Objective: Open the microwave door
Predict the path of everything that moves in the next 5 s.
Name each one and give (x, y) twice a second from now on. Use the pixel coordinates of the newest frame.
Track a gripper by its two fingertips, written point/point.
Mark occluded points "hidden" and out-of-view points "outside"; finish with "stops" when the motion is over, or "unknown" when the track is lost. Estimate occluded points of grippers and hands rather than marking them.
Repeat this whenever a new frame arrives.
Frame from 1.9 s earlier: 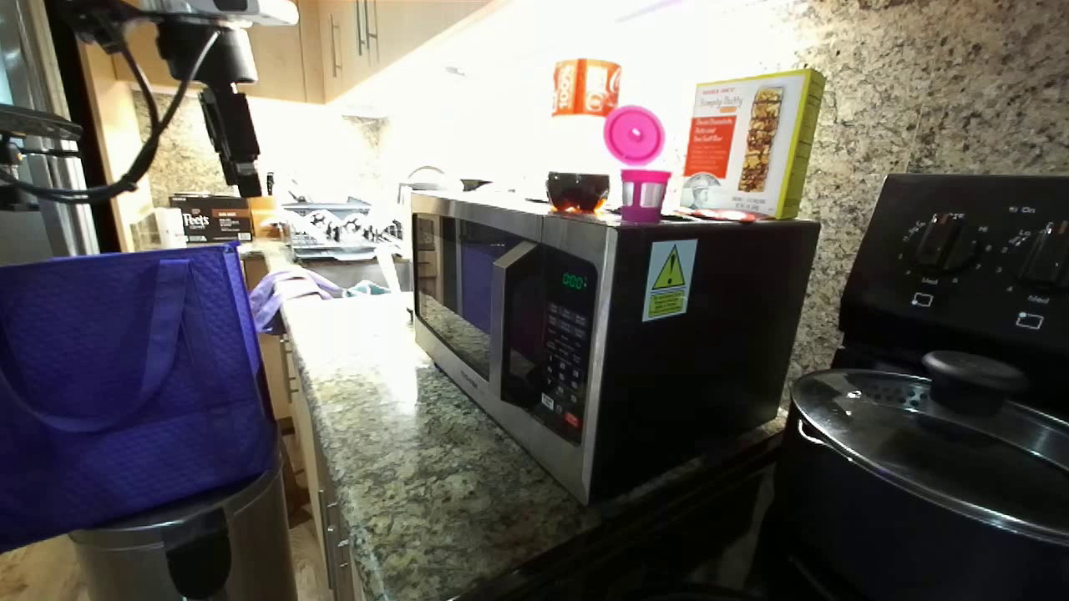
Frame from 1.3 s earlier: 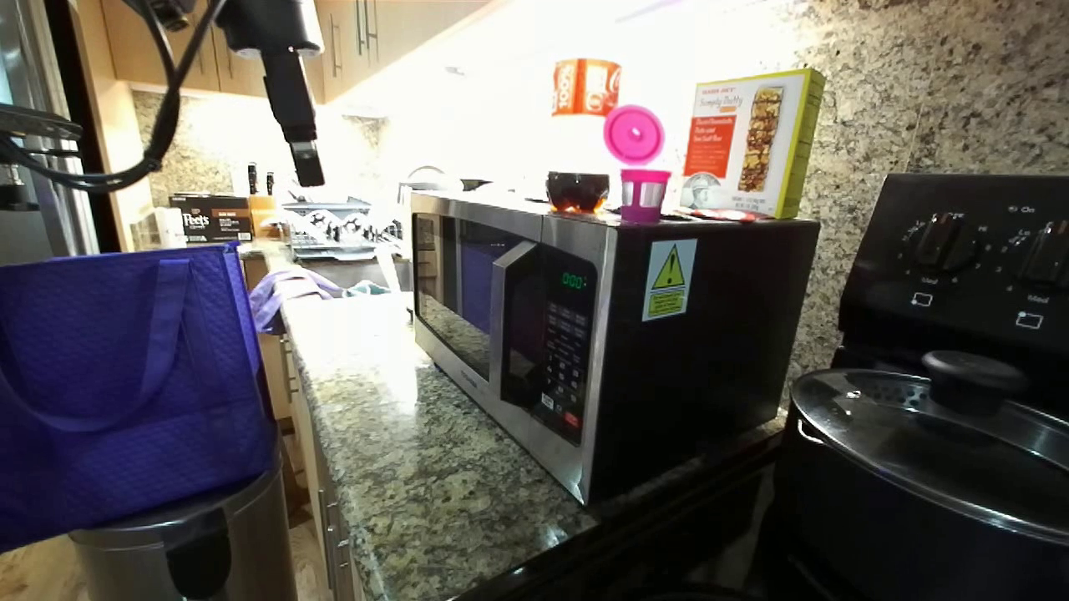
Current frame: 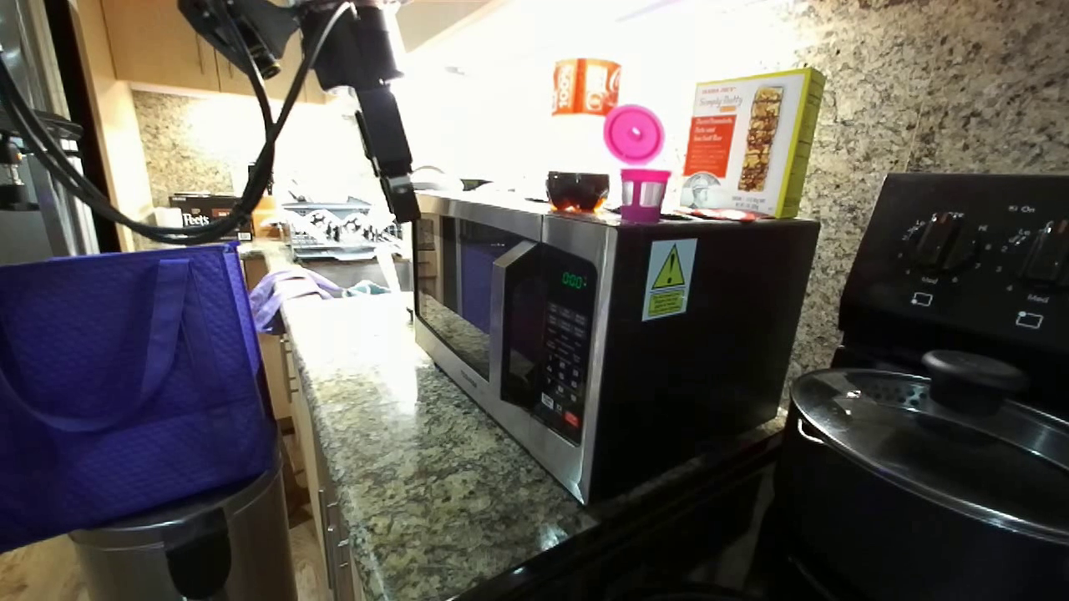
microwave door: (471, 305) (471, 305) (471, 305) (471, 305) (471, 305) (437, 311) (397, 317) (368, 321) stops
gripper: (409, 221)/(401, 214) (473, 242)/(453, 234) (517, 266)/(492, 257) (534, 278)/(514, 274) (529, 277)/(514, 274) (483, 282)/(471, 277) (382, 288)/(375, 276) (299, 251)/(294, 246) (302, 150)/(260, 177) (317, 156)/(273, 182) (409, 162)/(354, 187)

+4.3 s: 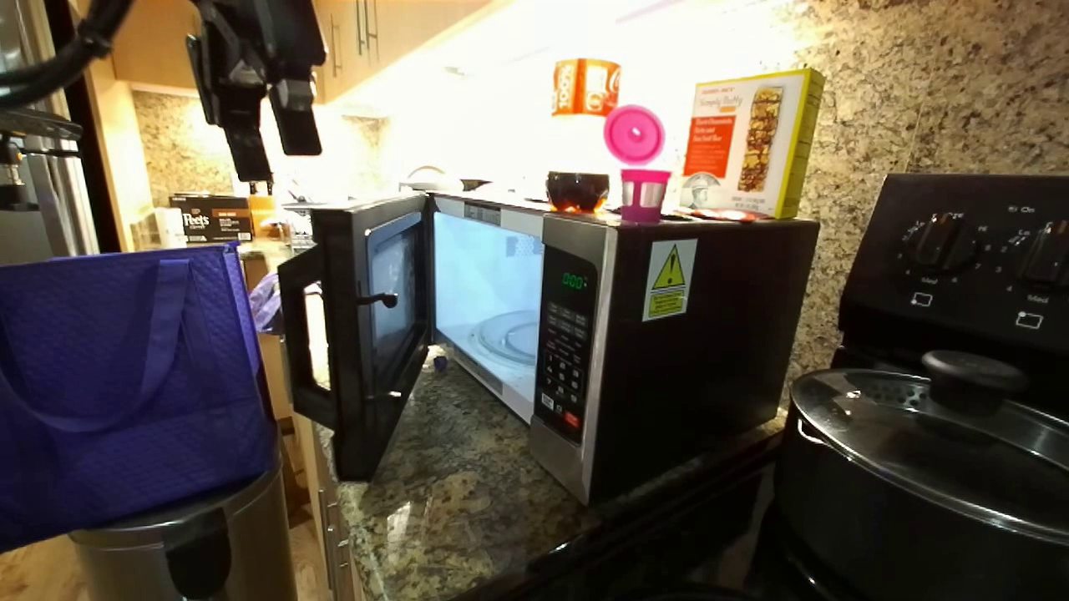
microwave door: (364, 321) (364, 321) (364, 321) (362, 320) (334, 319) (304, 312) (279, 307) (265, 302) stops
gripper: (301, 155)/(259, 181) (384, 161)/(332, 186) (460, 157)/(397, 193) (480, 212)/(409, 240) (431, 236)/(356, 253) (374, 250)/(297, 252) (321, 241)/(244, 239) (280, 230)/(190, 225) (270, 227)/(165, 215) (284, 210)/(180, 200) (337, 211)/(251, 215)

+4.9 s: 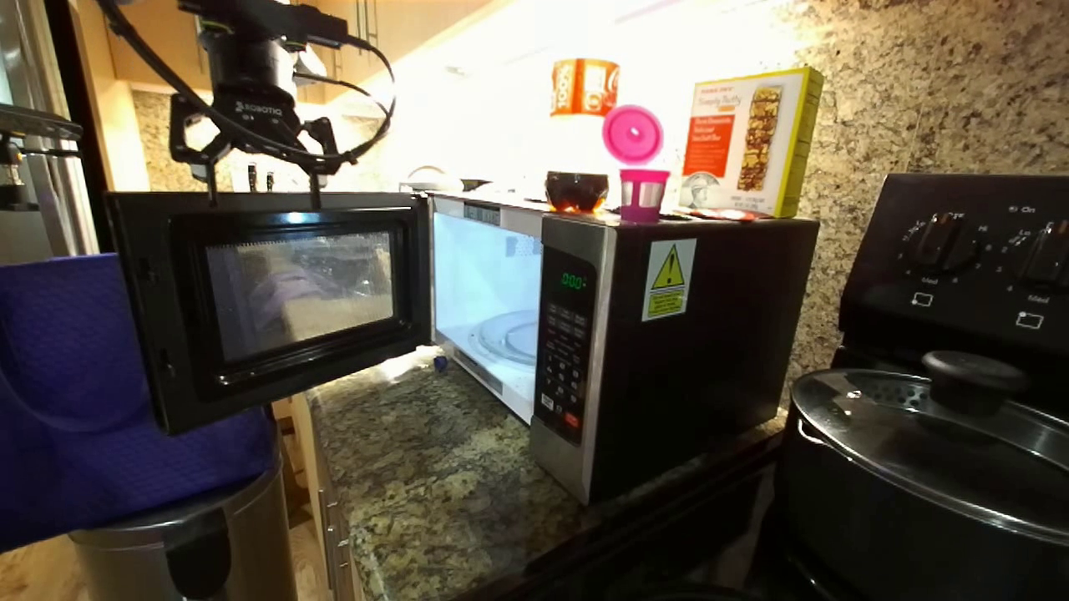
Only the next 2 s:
gripper: (314, 209)/(220, 206) (356, 235)/(287, 249) (318, 249)/(249, 262) (317, 255)/(242, 266) (301, 269)/(212, 269)

